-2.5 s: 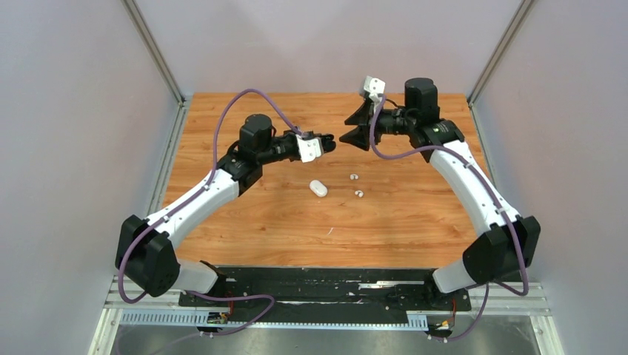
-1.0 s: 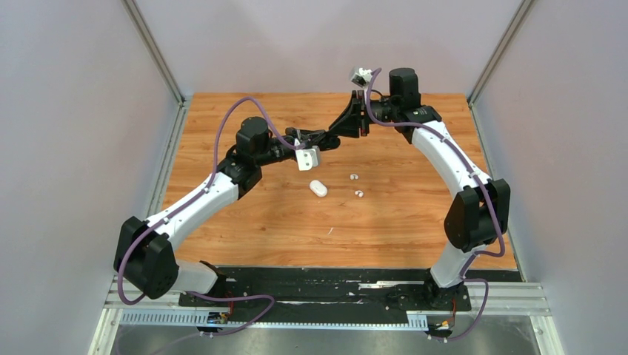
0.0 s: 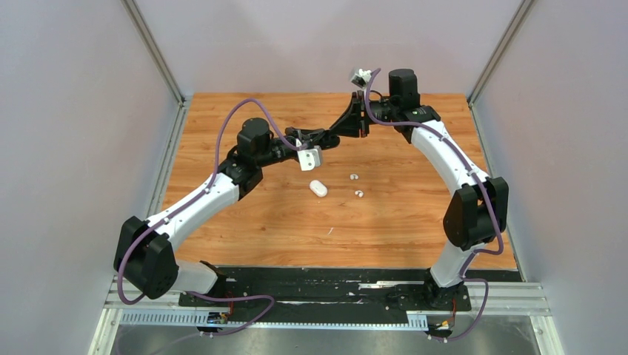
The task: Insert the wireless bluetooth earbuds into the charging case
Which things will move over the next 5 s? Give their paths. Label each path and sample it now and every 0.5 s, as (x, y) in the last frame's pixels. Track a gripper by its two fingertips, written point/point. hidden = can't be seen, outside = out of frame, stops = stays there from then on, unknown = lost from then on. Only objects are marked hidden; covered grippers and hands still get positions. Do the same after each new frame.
black charging case: (328, 141) (328, 138) (328, 130) (323, 117) (319, 108) (317, 106) (315, 107) (314, 110) (315, 115) (316, 117) (315, 121)
robot's left gripper: (324, 131)/(324, 131) (319, 124)/(321, 131) (292, 85)/(309, 107) (299, 108)/(307, 125) (311, 110)/(313, 124) (314, 112)/(315, 118) (314, 112)/(315, 118) (313, 117)/(314, 122) (313, 122)/(314, 127) stops
robot's right gripper: (329, 132)/(329, 131) (329, 130)/(329, 129) (332, 122)/(332, 121) (327, 105)/(327, 103) (322, 100)/(323, 99) (320, 100)/(321, 99) (321, 99)/(325, 92) (325, 93)/(330, 85) (327, 122)/(331, 92) (316, 137)/(317, 112) (317, 138)/(319, 116)

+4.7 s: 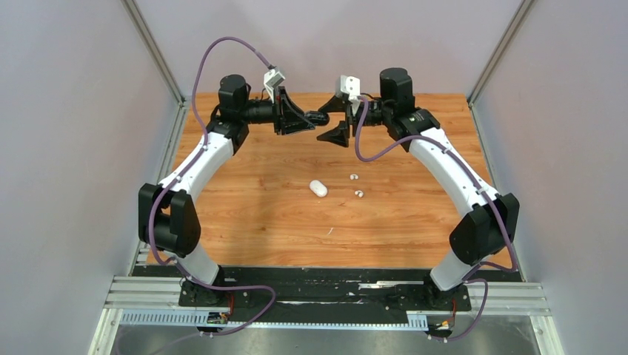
black charging case: (316, 118) (314, 122) (311, 126) (300, 144) (284, 172) stops
white charging case: (318, 187) (318, 187) (318, 187) (318, 187) (318, 187) (318, 187) (318, 187) (318, 179) (323, 148) (327, 116) (328, 109)
robot's left gripper: (314, 121)/(315, 125) (316, 125)/(316, 128) (315, 124)/(315, 126) (288, 161)/(291, 160) (280, 178)/(284, 176) (260, 176)/(273, 172) (251, 154)/(265, 152) (253, 157)/(267, 153) (256, 156)/(269, 152) (283, 134)/(290, 138) (314, 117)/(318, 129)
robot's right gripper: (316, 138)/(317, 114) (317, 132)/(319, 117) (314, 142)/(318, 110) (342, 153)/(357, 133) (337, 177)/(351, 167) (319, 188)/(329, 173) (316, 195)/(325, 181) (317, 192)/(324, 181) (319, 188)/(322, 181) (327, 133)/(331, 122) (328, 118)/(332, 107)

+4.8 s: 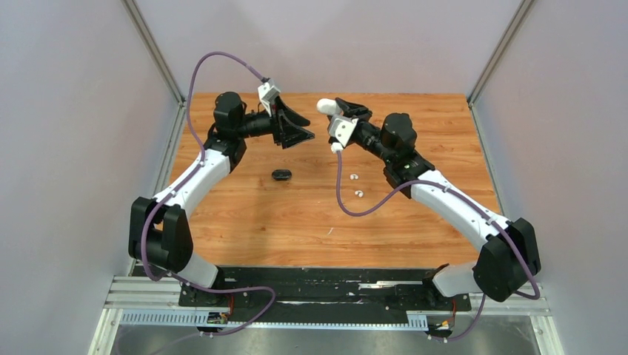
white charging case: (329, 107) (325, 113) (322, 115) (324, 115) (320, 126) (318, 133) (317, 132) (317, 138) (317, 132) stops
robot's left gripper: (308, 122)/(313, 133) (316, 111)/(320, 122) (319, 114)/(321, 119) (321, 115)/(322, 119) (316, 123)/(316, 129) (316, 133)/(315, 139) stops
robot's right gripper: (329, 113)/(334, 102) (325, 120)/(330, 109) (321, 121)/(325, 110) (321, 127)/(329, 104) (331, 134)/(338, 110) (326, 141)/(331, 127) (330, 121)/(339, 111) (329, 137)/(333, 121) (323, 139)/(327, 126) (323, 132)/(328, 121) (329, 123)/(334, 114)

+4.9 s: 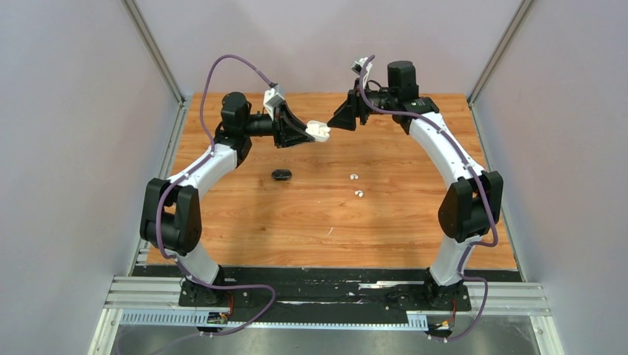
white charging case: (317, 130) (319, 130) (320, 129) (320, 128) (319, 127) (320, 128) (320, 131) (317, 139) (314, 146) (312, 151) (310, 152)
robot's left gripper: (315, 134)/(315, 139) (316, 134)/(317, 137) (317, 131)/(317, 134) (316, 129)/(316, 132) (315, 129)/(315, 133) (316, 130)/(316, 134) (306, 126)/(310, 134) (306, 105)/(311, 113) (311, 134)/(315, 139) (309, 136)/(314, 142) (309, 139)/(312, 145)
robot's right gripper: (329, 122)/(335, 114) (325, 125)/(330, 115) (325, 125)/(327, 119) (329, 126)/(331, 121) (329, 129)/(330, 125) (328, 127)/(328, 126) (329, 124)/(329, 123) (326, 138)/(326, 136) (319, 143)/(319, 141) stops

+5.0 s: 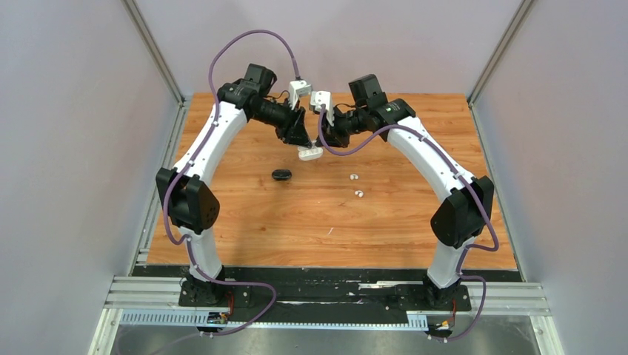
white charging case: (310, 152) (310, 152) (310, 152) (311, 152) (310, 150) (304, 143) (303, 137) (305, 128) stops
robot's left gripper: (309, 140)/(312, 146) (310, 142)/(313, 146) (310, 142)/(311, 144) (310, 143)/(311, 144) (310, 143)/(310, 143) (303, 137)/(303, 137) (301, 131)/(301, 131) (303, 127)/(303, 127) (302, 120)/(302, 120) stops
robot's right gripper: (317, 144)/(317, 143) (317, 144)/(317, 144) (316, 145)/(316, 144) (316, 145)/(316, 144) (316, 143)/(317, 136) (328, 126)/(331, 118) (360, 143)/(367, 137) (363, 180)/(370, 176) (361, 190)/(369, 186) (360, 192)/(366, 189) (357, 193)/(364, 189)

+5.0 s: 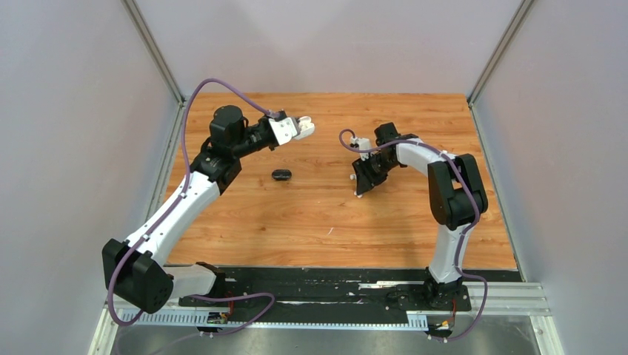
robot's right gripper: (357, 193)/(364, 189) (357, 195)/(361, 193) (351, 192)/(355, 190) (354, 171)/(359, 165) (350, 168)/(356, 163) (349, 179)/(353, 175) (349, 179)/(352, 176) (341, 181)/(342, 180) (353, 176)/(358, 172) (339, 183)/(352, 176) (341, 186)/(354, 179)

